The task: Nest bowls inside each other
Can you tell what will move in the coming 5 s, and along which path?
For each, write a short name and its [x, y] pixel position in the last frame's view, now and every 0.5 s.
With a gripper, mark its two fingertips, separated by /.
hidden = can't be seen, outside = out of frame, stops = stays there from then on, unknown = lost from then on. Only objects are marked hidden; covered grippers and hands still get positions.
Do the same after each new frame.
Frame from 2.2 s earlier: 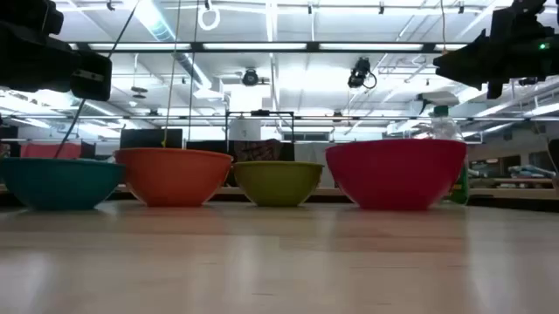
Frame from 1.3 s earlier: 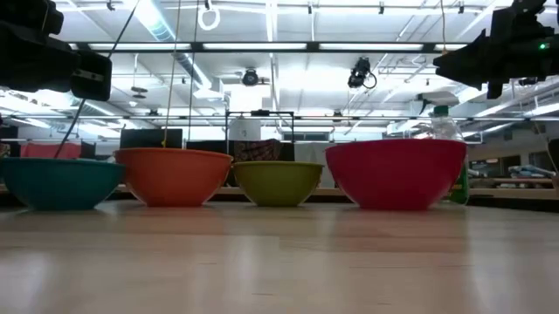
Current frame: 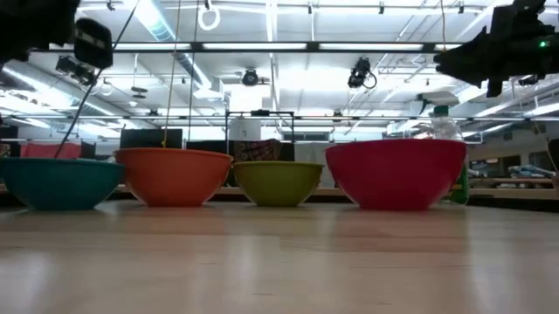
orange bowl: [173, 176] [173, 176] [173, 176] [173, 176] [173, 176] [173, 176] [173, 176] [186, 168] [197, 146] [224, 122] [285, 102]
yellow-green bowl: [278, 183] [278, 183] [278, 183] [278, 183] [278, 183] [278, 183] [278, 183] [290, 183] [298, 183] stops
large crimson bowl: [396, 174] [396, 174] [396, 174] [396, 174] [396, 174] [396, 174] [396, 174] [407, 174] [414, 174] stops
robot's left gripper: outside outside [139, 25]/[139, 25] [148, 49]/[148, 49] [144, 79]/[146, 72] [146, 89]/[149, 83] [148, 92]/[150, 86] stops
robot's right gripper: [435, 57]/[437, 66] [443, 20]/[441, 32] [406, 42]/[408, 50] [321, 53]/[325, 57] [243, 91]/[248, 92] [204, 130]/[208, 124] [197, 164]/[197, 151] [197, 161]/[197, 159] [193, 151]/[193, 150] [204, 118]/[204, 116] [260, 76]/[261, 76]

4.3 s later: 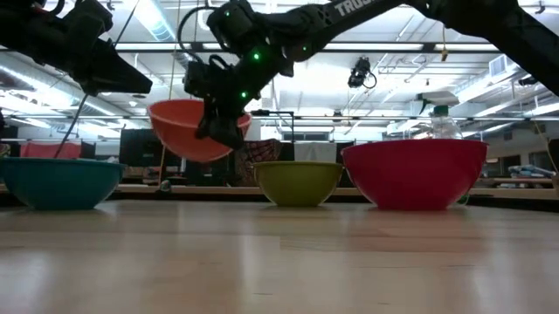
orange bowl: [199, 130] [260, 110] [321, 90] [388, 122] hidden hidden hidden hidden hidden hidden hidden
yellow-green bowl: [298, 183] [298, 183] [298, 183] [298, 183] [298, 183] [298, 183] [298, 183] [298, 183] [317, 159] [340, 130] [384, 129]
robot's right gripper: [199, 130]/[199, 128] [235, 95]/[235, 94] [313, 77]/[314, 76] [376, 108]/[377, 107] [391, 147]/[391, 147] [385, 132]/[388, 130] [310, 94]/[314, 94] [289, 160]/[291, 154] [293, 176]/[294, 174] [295, 138]/[295, 137] [377, 124]/[377, 123]

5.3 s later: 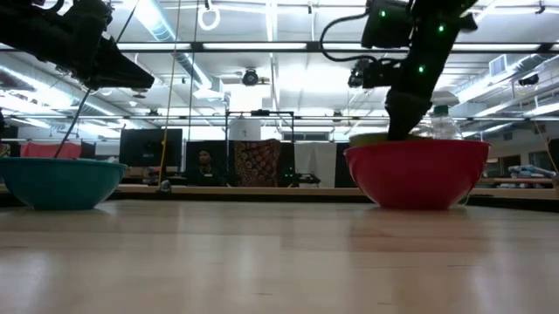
teal bowl: [60, 183] [60, 183] [60, 183] [60, 183] [81, 183] [112, 184] [131, 184] [131, 184] [137, 182] [205, 162] [311, 135]
robot's left gripper: [151, 84]/[153, 81] [150, 85]/[152, 81] [152, 113]/[153, 106] [102, 134]/[103, 130] [117, 188]/[115, 190] [161, 174]/[158, 175] [164, 132]/[162, 131] [147, 97]/[145, 91] [140, 96]/[138, 89] [154, 72]/[151, 63] [150, 68]/[147, 60]
robot's right gripper: [387, 149]/[388, 149] [397, 158]/[398, 156] [326, 90]/[329, 90] [277, 118]/[277, 114] [279, 115]/[278, 113] [282, 117]/[281, 114] [238, 120]/[238, 116] [160, 144]/[161, 136] [164, 182]/[161, 170] [204, 171]/[204, 170] [308, 113]/[308, 112]

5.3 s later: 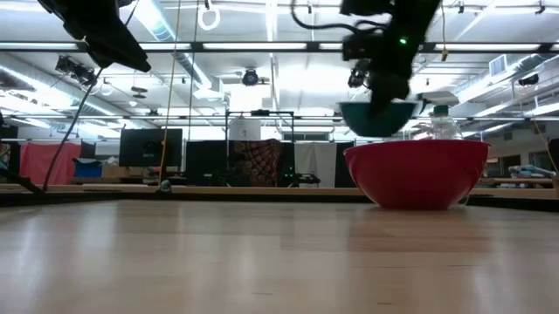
small pink bowl: hidden hidden hidden hidden hidden hidden [67, 191] [97, 191] [130, 183] [212, 161] [349, 117]
robot's left gripper: [149, 69]/[146, 60] [147, 75]/[143, 67] [146, 87]/[141, 80] [108, 104]/[99, 94] outside [14, 191]/outside [147, 164]/[132, 175] [131, 94]/[120, 92] [112, 69]/[101, 60] [113, 68]/[102, 58] [114, 60]/[103, 50]
robot's right gripper: [368, 116]/[368, 116] [404, 160]/[404, 159] [397, 127]/[399, 125] [380, 111]/[382, 110] [354, 118]/[355, 117] [339, 126]/[338, 124] [308, 109]/[306, 109] [185, 124]/[184, 119] [130, 190]/[127, 177] [210, 179]/[210, 178] [341, 127]/[341, 126]

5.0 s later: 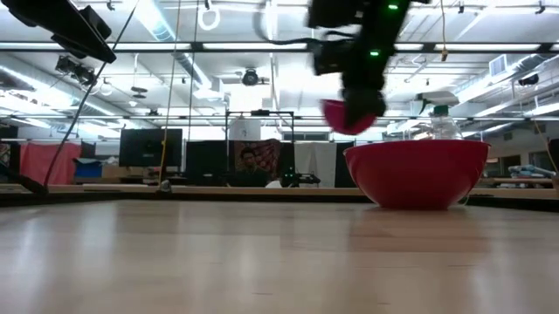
robot's left gripper: [114, 60]/[103, 50] [122, 55]/[113, 45] [123, 54]/[113, 44] [103, 57]/[89, 46] [122, 37]/[110, 25] [118, 31]/[106, 19] [107, 32]/[90, 19] [58, 34]/[22, 16] [53, 8]/outside stops
robot's right gripper: [341, 127]/[341, 126] [397, 162]/[397, 161] [401, 167]/[402, 164] [409, 131]/[410, 130] [413, 95]/[414, 99] [435, 63]/[434, 69] [429, 68]/[428, 75] [435, 42]/[434, 51] stops

